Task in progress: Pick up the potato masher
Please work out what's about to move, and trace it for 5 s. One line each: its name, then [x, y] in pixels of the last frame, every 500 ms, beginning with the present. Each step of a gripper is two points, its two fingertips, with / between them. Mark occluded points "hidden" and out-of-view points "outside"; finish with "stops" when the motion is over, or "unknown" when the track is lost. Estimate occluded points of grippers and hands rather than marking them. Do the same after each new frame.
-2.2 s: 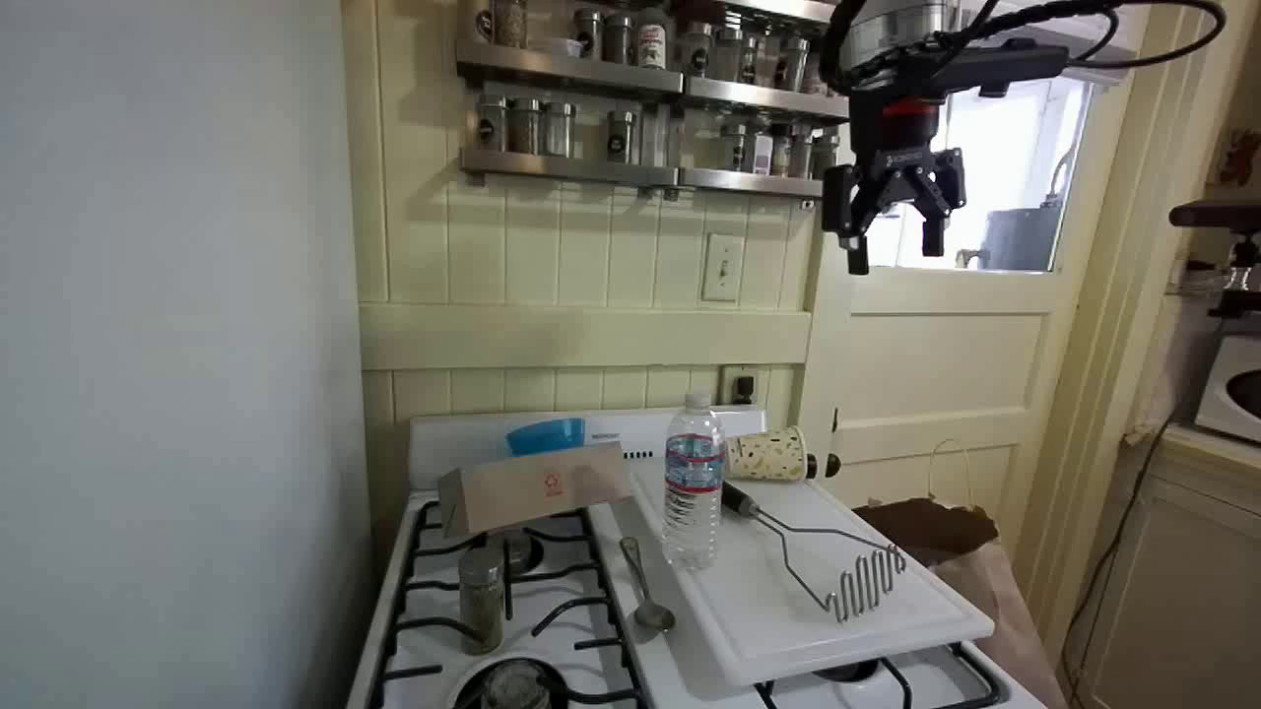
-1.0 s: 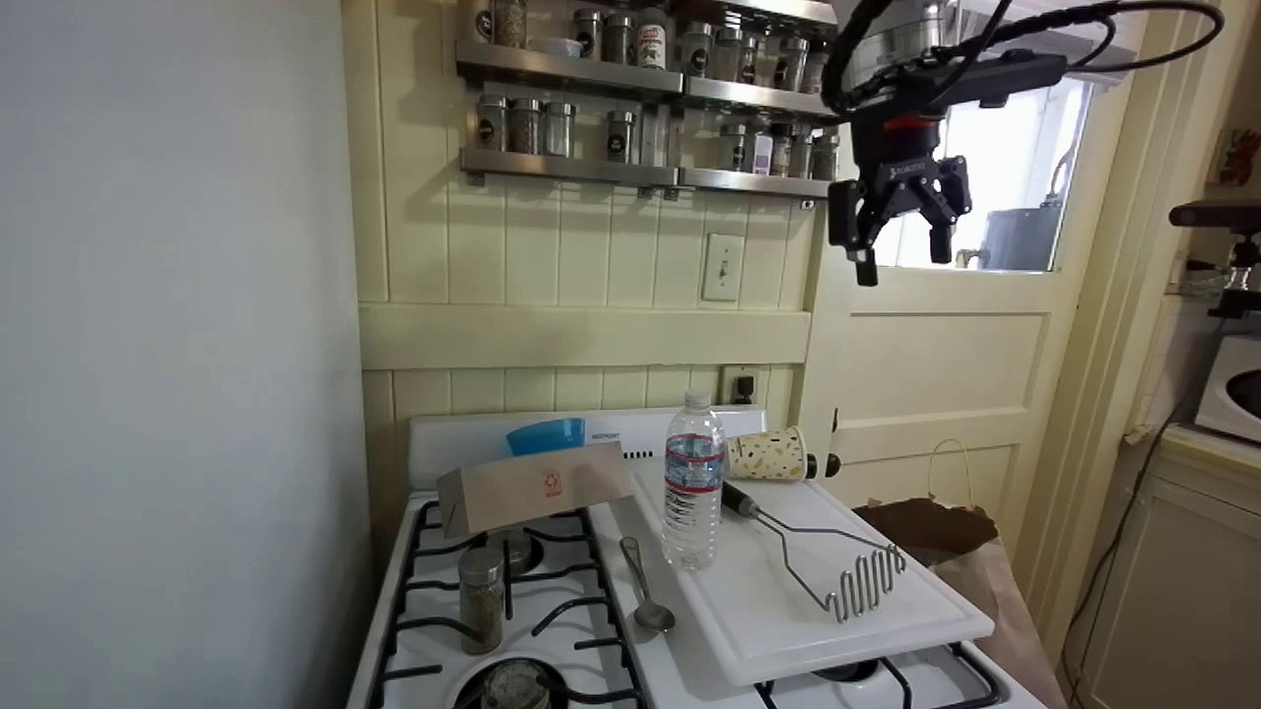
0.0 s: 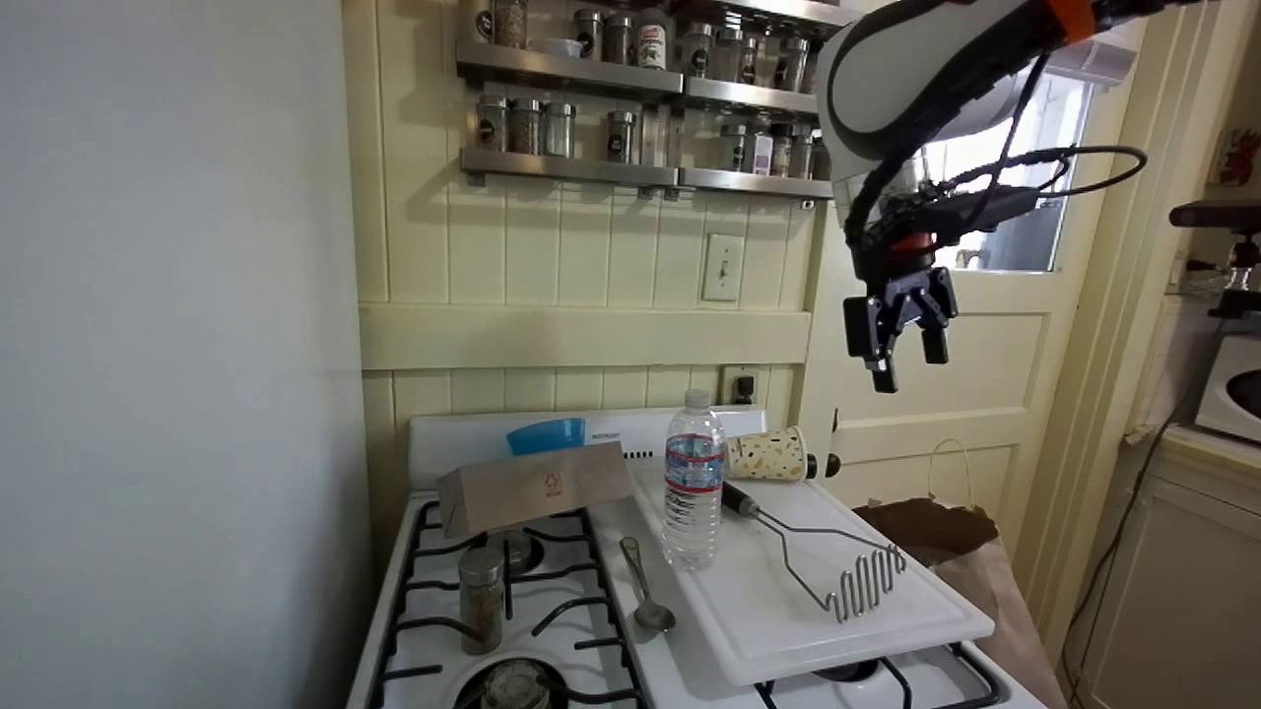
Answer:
gripper: [939, 362]/[893, 389] [911, 437]/[879, 467] [890, 442]/[853, 468] [869, 485]/[826, 503] [857, 520]/[818, 539] [856, 546]/[830, 560] [863, 557]/[837, 570] [883, 550]/[859, 560] [890, 549]/[874, 555] stops

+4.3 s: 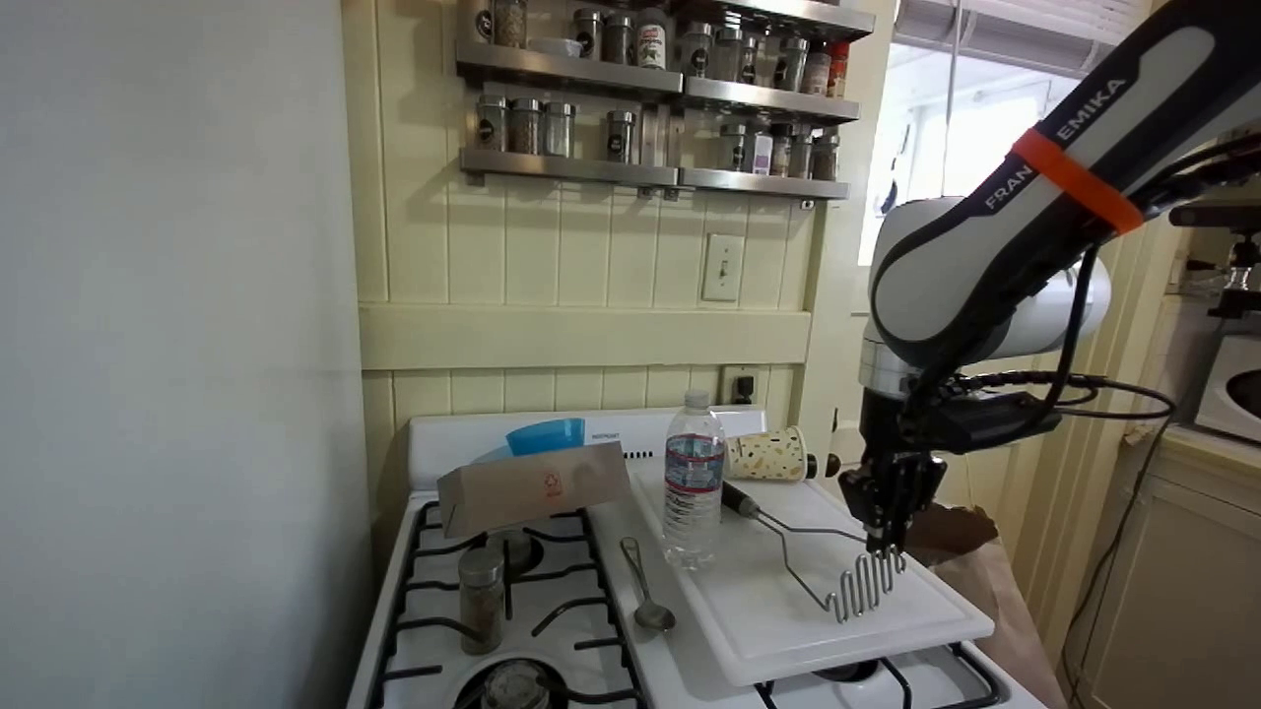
wire potato masher with black handle: [814, 551] [814, 551] [815, 551] [815, 549] [814, 536] [803, 530] [784, 507] [763, 462] [746, 398] [746, 351] [750, 311]
gripper: [891, 549]/[876, 555] [890, 553]/[883, 556] [900, 554]/[877, 564] [891, 554]/[879, 559] [883, 553]/[880, 554] [873, 542]/[871, 544] [842, 498]/[840, 500] [822, 465]/[820, 468] [803, 396]/[801, 399] [799, 358]/[796, 361] [811, 331]/[807, 334]

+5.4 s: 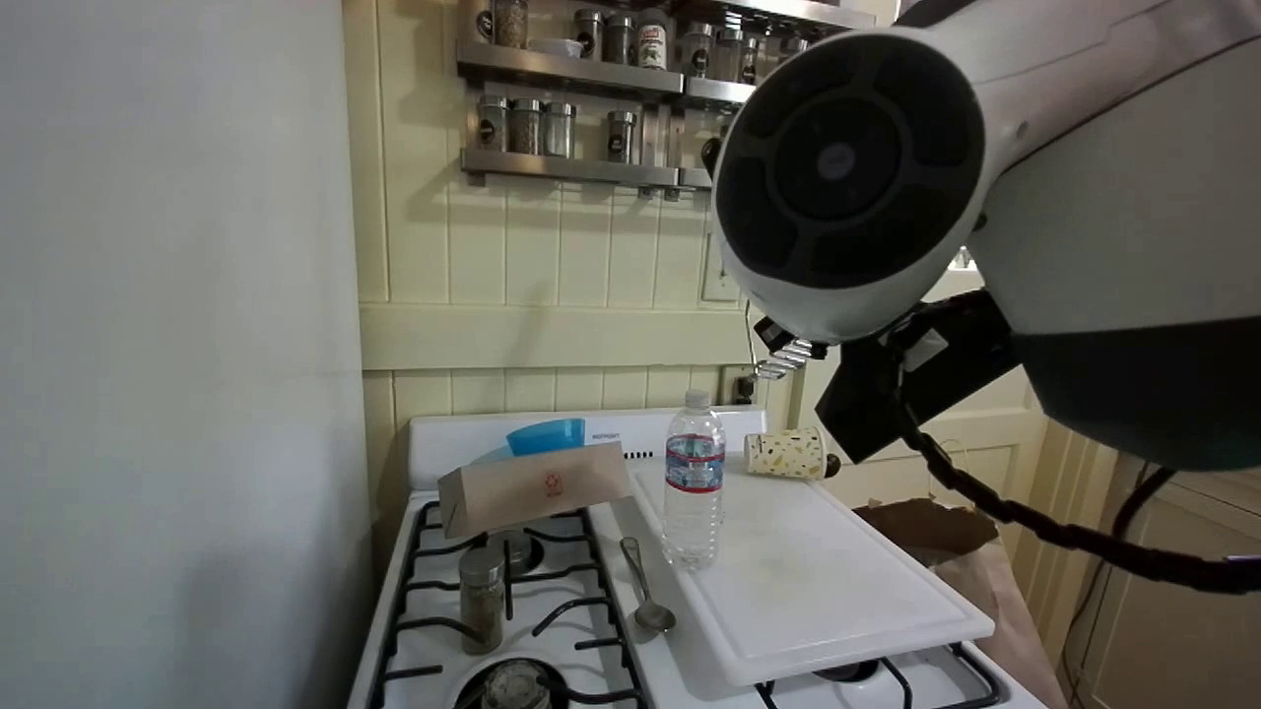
wire potato masher with black handle: [759, 274] [787, 226] [812, 192] [812, 135] [845, 43] hidden hidden hidden hidden hidden hidden
gripper: [828, 300]/[823, 303] [857, 254]/[851, 258] [873, 244]/[868, 247] [871, 178]/[865, 182] outside outside outside outside outside outside outside

